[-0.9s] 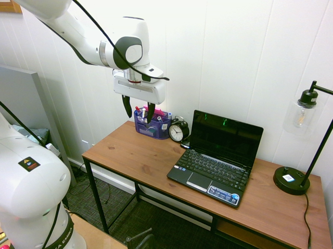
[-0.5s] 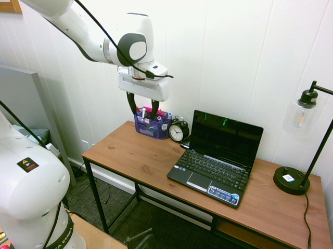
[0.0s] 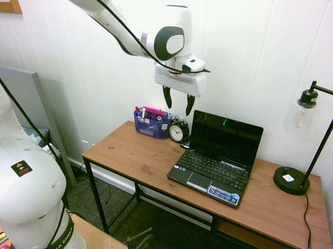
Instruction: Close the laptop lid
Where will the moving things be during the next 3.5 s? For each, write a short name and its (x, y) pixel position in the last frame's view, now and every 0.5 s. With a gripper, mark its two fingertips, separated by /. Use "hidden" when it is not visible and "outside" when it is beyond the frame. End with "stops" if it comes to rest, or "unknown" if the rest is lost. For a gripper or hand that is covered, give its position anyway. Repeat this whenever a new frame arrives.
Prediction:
black laptop: (217, 158) (217, 158) (217, 158) (217, 158) (217, 158) (217, 158) (215, 164) (212, 170)
gripper: (188, 114)/(171, 107) (218, 113)/(201, 105) (234, 110)/(217, 103) (234, 111)/(222, 106) (229, 115)/(223, 112) (223, 120)/(223, 120) (219, 131)/(219, 131) (210, 144)/(210, 144)

